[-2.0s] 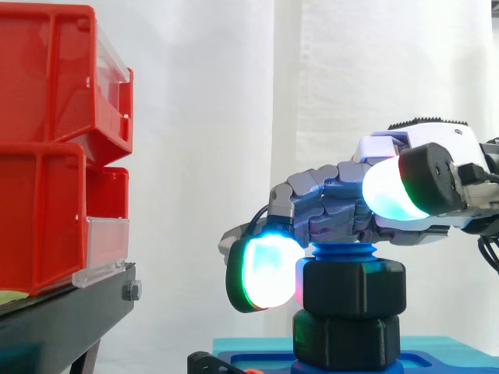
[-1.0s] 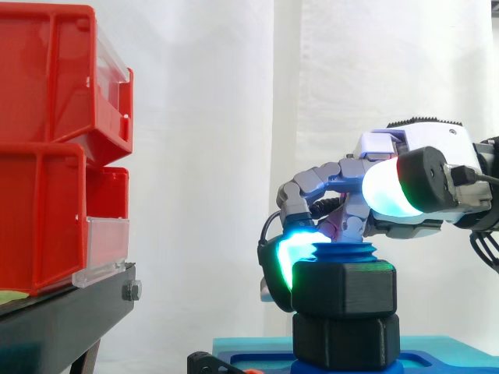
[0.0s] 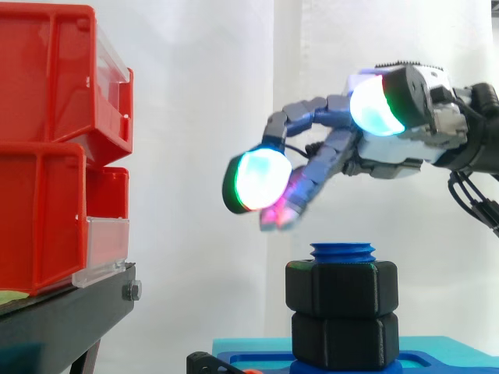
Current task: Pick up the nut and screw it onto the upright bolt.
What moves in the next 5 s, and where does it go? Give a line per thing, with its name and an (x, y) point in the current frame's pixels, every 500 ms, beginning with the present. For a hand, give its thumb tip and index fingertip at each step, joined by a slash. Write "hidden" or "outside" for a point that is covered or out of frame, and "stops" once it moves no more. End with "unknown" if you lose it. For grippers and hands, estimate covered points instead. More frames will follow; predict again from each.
five-fingered robot hand: (359, 107)/(256, 202) (384, 143)/(222, 216) (384, 139)/(217, 211) (396, 179)/(238, 258) (400, 189)/(252, 277) (396, 186)/(269, 277) (394, 192)/(291, 281) (393, 187)/(300, 273) (384, 148)/(258, 217) (375, 108)/(216, 162) (389, 154)/(214, 207)

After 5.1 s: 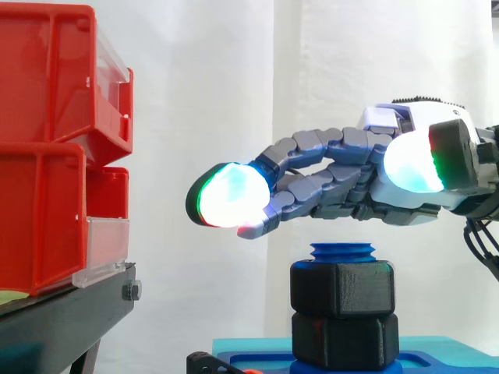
five-fingered robot hand: (391, 163)/(214, 216) (396, 171)/(243, 265) (401, 179)/(273, 315) (396, 182)/(298, 312) (392, 185)/(323, 309) (394, 189)/(307, 302) (395, 192)/(292, 294) (397, 196)/(277, 293) (401, 202)/(263, 301) (405, 208)/(250, 310) (416, 236)/(256, 319)

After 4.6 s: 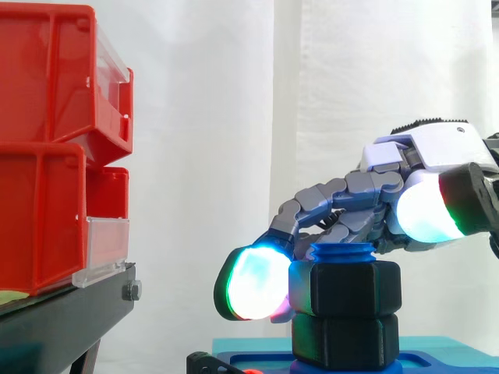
five-fingered robot hand: (405, 210)/(247, 312) (418, 243)/(258, 321) (431, 276)/(269, 331) (428, 293)/(274, 335) (412, 299)/(275, 335) (416, 286)/(275, 332) (395, 172)/(268, 266) (409, 107)/(301, 217) (475, 60)/(373, 167) (497, 16)/(389, 122) (483, 51)/(405, 156)

